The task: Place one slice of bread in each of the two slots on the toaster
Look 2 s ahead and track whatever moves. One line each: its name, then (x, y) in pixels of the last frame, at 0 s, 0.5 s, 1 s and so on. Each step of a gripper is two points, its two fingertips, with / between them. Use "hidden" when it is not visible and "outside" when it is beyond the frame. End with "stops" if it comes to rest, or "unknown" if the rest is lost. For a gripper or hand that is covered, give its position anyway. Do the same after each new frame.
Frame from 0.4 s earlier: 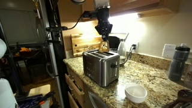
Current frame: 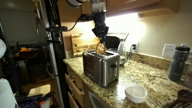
slice of bread: (101, 49) (100, 51) (100, 55) hidden hidden
gripper: (102, 43)/(104, 42) (101, 45)/(102, 44) (101, 46)/(103, 45) (99, 46)/(105, 43) (97, 46)/(106, 42)

